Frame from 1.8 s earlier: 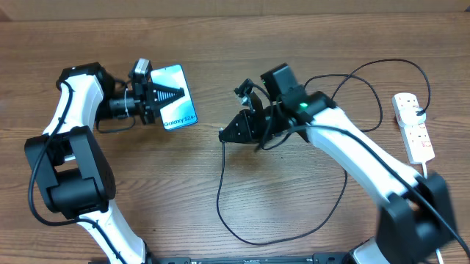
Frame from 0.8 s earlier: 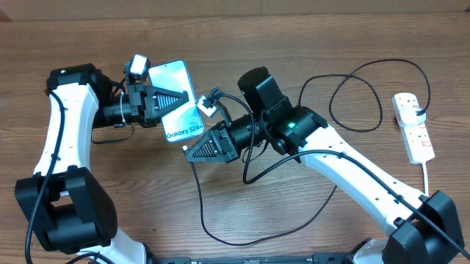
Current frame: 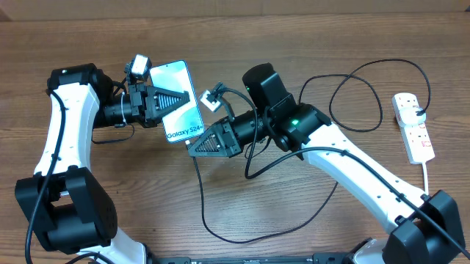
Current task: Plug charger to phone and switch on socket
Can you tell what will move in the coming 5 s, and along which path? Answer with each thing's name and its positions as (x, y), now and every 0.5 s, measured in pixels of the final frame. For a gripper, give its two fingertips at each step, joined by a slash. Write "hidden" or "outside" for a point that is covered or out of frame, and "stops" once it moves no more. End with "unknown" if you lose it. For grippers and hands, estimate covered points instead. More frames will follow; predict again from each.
robot's right gripper: (192, 151)/(192, 151) (195, 148)/(195, 148) (193, 150)/(193, 150) (192, 151)/(192, 151) (191, 150)/(191, 150) (191, 150)/(191, 150) (191, 149)/(191, 149) (189, 145)/(189, 145) (186, 143)/(186, 143) (186, 142)/(186, 142) (191, 142)/(191, 142)

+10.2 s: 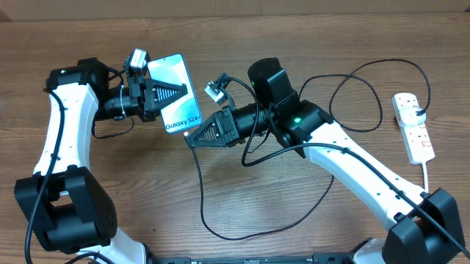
Galaxy smartphone: (175, 94) (175, 93) (175, 93) (175, 93) (174, 93) (171, 92) (170, 89) (170, 89) (168, 88) (170, 81) (172, 73)
black charger cable plug: (188, 139) (188, 136) (187, 135) (187, 135) (187, 134) (184, 133) (181, 132) (182, 131) (181, 130) (177, 123) (172, 115)
robot's right gripper: (191, 142)/(191, 142) (191, 138)/(191, 138) (189, 138)/(189, 138) (190, 138)/(190, 138) (190, 137)/(190, 137) (188, 135)/(188, 135) (185, 129)/(185, 129) (186, 129)/(186, 129) (185, 126)/(185, 126) (181, 119)/(181, 119) (177, 110)/(177, 110)

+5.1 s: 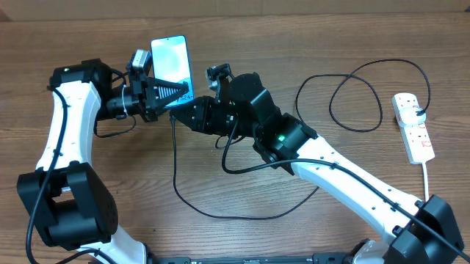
Galaxy smartphone: (173, 72) (182, 70) (181, 87) (195, 115) (201, 125) (200, 125) (199, 125) (193, 125) stops
black charger cable plug: (172, 114) (203, 130) (242, 156) (261, 162) (264, 161) (263, 161) (263, 162) (261, 161) (259, 159) (248, 159) (247, 158)
robot's left gripper: (188, 90)/(188, 90) (196, 91)/(196, 91) (186, 110)/(186, 109) (198, 130)/(198, 130) (198, 141)/(198, 141) (191, 139)/(207, 137) (197, 125)/(201, 124) (186, 123)/(189, 122) (196, 122)/(196, 122) stops
robot's right gripper: (178, 110)/(178, 110) (203, 123)/(203, 123) (251, 152)/(251, 152) (267, 151)/(267, 151) (266, 150)/(266, 150) (266, 150)/(266, 150) (266, 149)/(266, 149) (264, 148)/(264, 148) (260, 153)/(260, 153) (254, 167)/(269, 165) (251, 158)/(264, 160)

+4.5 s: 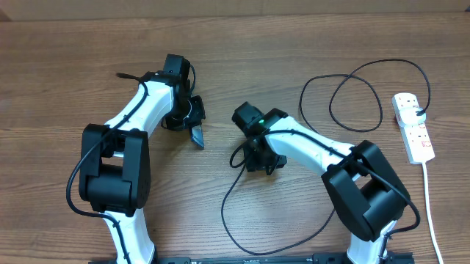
robot's right gripper: (254, 166)/(269, 164) (250, 158)/(263, 160) (248, 159)/(257, 160) (249, 155)/(255, 156) (234, 151)/(265, 159) stops

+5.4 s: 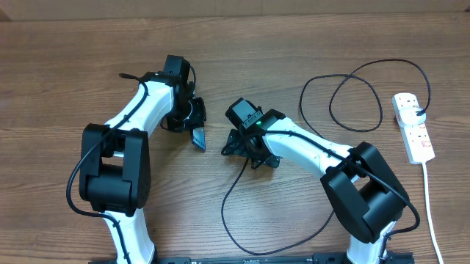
Galaxy smartphone: (197, 127) (197, 127) (197, 127) (197, 127) (198, 127) (198, 127) (200, 123) (209, 110) (205, 90) (198, 71) (192, 60)
black charger cable plug: (249, 154) (249, 154) (249, 154) (249, 155) (248, 156) (248, 156) (245, 156) (237, 156) (220, 156) (206, 147) (193, 120)
robot's left gripper: (200, 125)/(200, 125) (200, 125)/(200, 125) (200, 125)/(200, 125) (200, 125)/(201, 125) (201, 125)/(201, 125) (201, 125)/(201, 125) (201, 125)/(202, 125) (209, 119)/(210, 118) (213, 86)/(213, 86) (209, 71)/(210, 71) (204, 58)/(204, 58)
robot's right gripper: (234, 150)/(265, 159) (234, 150)/(265, 159) (233, 149)/(264, 158) (240, 154)/(257, 159) (243, 159)/(252, 161) (246, 157)/(252, 159) (248, 155)/(252, 156) (243, 155)/(243, 155) (220, 152)/(220, 152) (208, 151)/(208, 151) (194, 124)/(194, 124)

